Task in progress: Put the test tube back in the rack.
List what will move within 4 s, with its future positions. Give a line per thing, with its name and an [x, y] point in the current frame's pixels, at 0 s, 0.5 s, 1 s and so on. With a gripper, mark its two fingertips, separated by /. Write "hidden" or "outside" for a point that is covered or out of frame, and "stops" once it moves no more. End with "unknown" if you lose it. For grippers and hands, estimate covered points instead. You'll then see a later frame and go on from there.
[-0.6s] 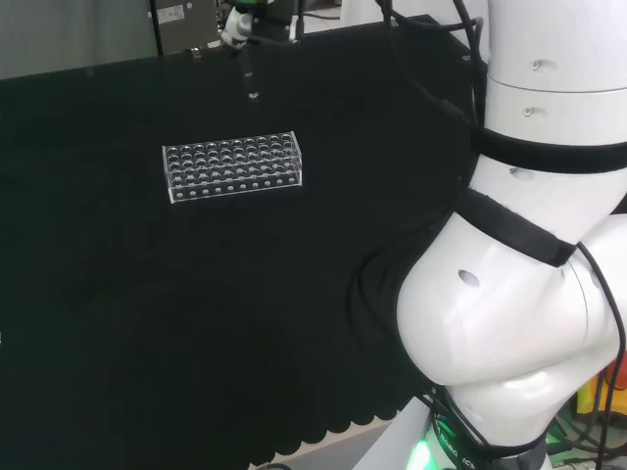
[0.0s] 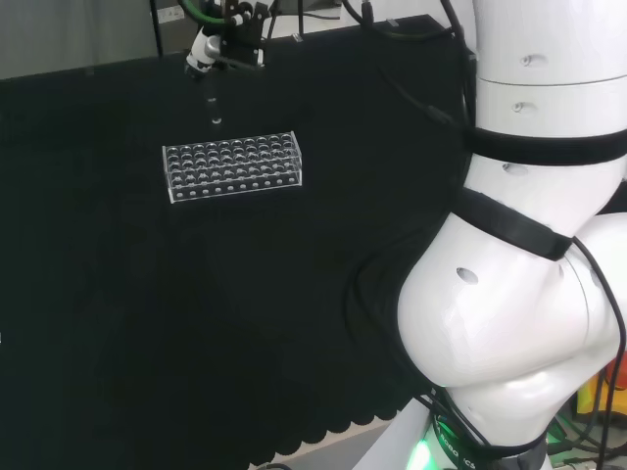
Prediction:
clear test tube: [212, 99] [207, 115] [202, 131] [199, 143] [200, 148] [199, 157] [201, 166] [200, 169] [195, 165]
robot gripper: [197, 78]/[215, 77] [193, 93]/[211, 92] [189, 108]/[207, 106] [189, 120]/[206, 117] [191, 123]/[208, 119] [188, 133]/[206, 129] [189, 143]/[208, 139] [189, 147]/[208, 142] [187, 140]/[205, 138]

